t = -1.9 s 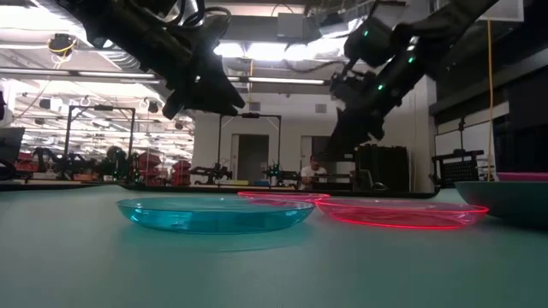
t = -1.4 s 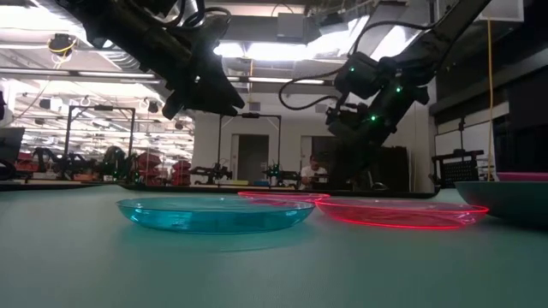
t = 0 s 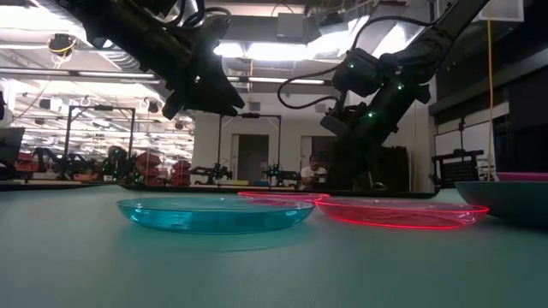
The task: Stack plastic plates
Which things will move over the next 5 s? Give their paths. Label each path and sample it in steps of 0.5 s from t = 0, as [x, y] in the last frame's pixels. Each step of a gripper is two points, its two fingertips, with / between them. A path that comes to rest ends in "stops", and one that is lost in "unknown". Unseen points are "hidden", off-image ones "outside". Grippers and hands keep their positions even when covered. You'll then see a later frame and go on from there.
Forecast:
robot's right gripper: [326, 183]/[331, 185] [325, 183]/[330, 185] [325, 187]/[330, 189] [318, 196]/[324, 199] [317, 195]/[322, 198] [317, 195]/[323, 198] [317, 195]/[323, 197] [319, 196]/[322, 197] [320, 196]/[320, 196] [319, 196]/[319, 196] [308, 183]/[308, 183]

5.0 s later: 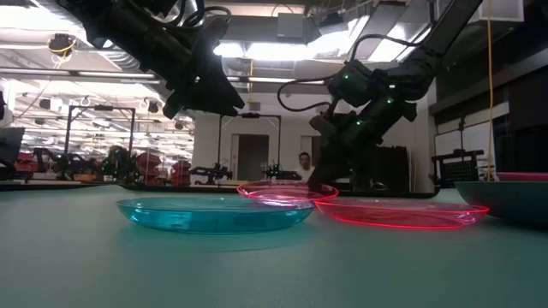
translucent pink plastic plate: [288, 193] [290, 193] [281, 187] [279, 144] [331, 121] [406, 104] [502, 118] [540, 134] [537, 142] [533, 149] [532, 159]
robot's left gripper: [237, 114]/[242, 107] [237, 114]/[242, 107] [237, 114]/[242, 107] [237, 113]/[242, 107] [236, 108]/[241, 100] [231, 98]/[235, 89] stops
robot's right gripper: [308, 183]/[308, 183] [308, 183]/[308, 183] [299, 170]/[299, 170] [298, 134]/[298, 134] [320, 116]/[320, 116] [376, 108]/[376, 108] [488, 115]/[488, 115] [546, 136]/[546, 136] [530, 144]/[530, 144] [509, 142]/[507, 143] [516, 140]/[504, 145]

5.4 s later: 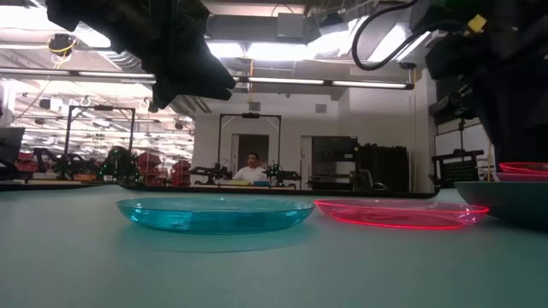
grey-green shallow bowl: [518, 203] [518, 203] [520, 203] [530, 202] [534, 201] stops
robot's left gripper: [230, 97]/[234, 88] [231, 97]/[234, 87] [231, 97]/[234, 87] [230, 97]/[234, 88] [230, 97]/[234, 88] [230, 97]/[234, 88] [231, 97]/[234, 87] [230, 97]/[234, 88] [202, 129]/[208, 121] [173, 134]/[180, 123] [153, 171]/[162, 162]
robot's right gripper: [505, 144]/[495, 148] [480, 158]/[472, 159] [511, 177]/[501, 179] outside [535, 166]/[520, 167] outside/[545, 163] outside outside [492, 94]/[476, 95] [435, 68]/[423, 65] [410, 32]/[398, 28]

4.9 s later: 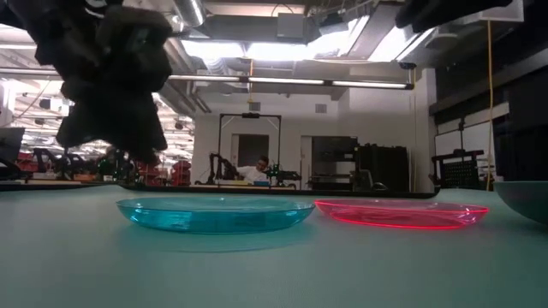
translucent blue plastic plate: [216, 215] [218, 205] [223, 210] [229, 214] [230, 214] [230, 214] [216, 214] [244, 200] [273, 177] [278, 172] [284, 167]
robot's left gripper: [156, 160]/[165, 150] [143, 206]/[152, 199] [142, 205]/[152, 198] [148, 200]/[158, 190] [150, 213]/[161, 204] [154, 215]/[163, 209] [162, 212]/[162, 211] [198, 191]/[198, 191] [226, 166]/[226, 166] [237, 159]/[237, 159] [237, 159]/[237, 159]
robot's right gripper: [410, 33]/[398, 29] [410, 33]/[398, 28] [410, 33]/[398, 29] [410, 33]/[398, 29] [410, 33]/[398, 29] [410, 33]/[398, 29] [404, 33]/[392, 29] [354, 57]/[344, 54] [327, 49]/[323, 54] [305, 84]/[304, 89] [298, 112]/[297, 115]

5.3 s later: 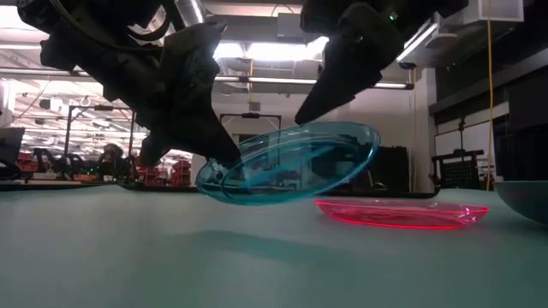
translucent blue plastic plate: [288, 163] [289, 166] [290, 167] [290, 167] [290, 167] [291, 166] [297, 175] [344, 182] [363, 185] [439, 49] hidden
robot's left gripper: [238, 158]/[238, 158] [238, 158]/[238, 158] [239, 157]/[239, 157] [239, 157]/[239, 157] [239, 156]/[239, 156] [239, 157]/[239, 157] [238, 158]/[242, 153] [241, 154]/[248, 143] [241, 154]/[247, 142] [239, 157]/[245, 146] [238, 157]/[245, 146]
robot's right gripper: [297, 119]/[298, 122] [307, 128]/[307, 131] [311, 132]/[311, 134] [312, 132]/[312, 135] [312, 132]/[312, 134] [312, 133]/[312, 134] [311, 133]/[311, 133] [323, 140]/[323, 140] [329, 138]/[329, 138] [363, 58]/[363, 58] [545, 79]/[544, 79]

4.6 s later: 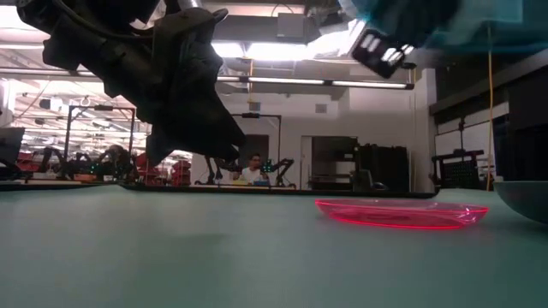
robot's right gripper: [390, 42]/[390, 42] outside outside outside outside outside outside [478, 126]/[455, 129] [382, 137]/[374, 139] [363, 152]/[358, 153] [370, 191]/[364, 191]

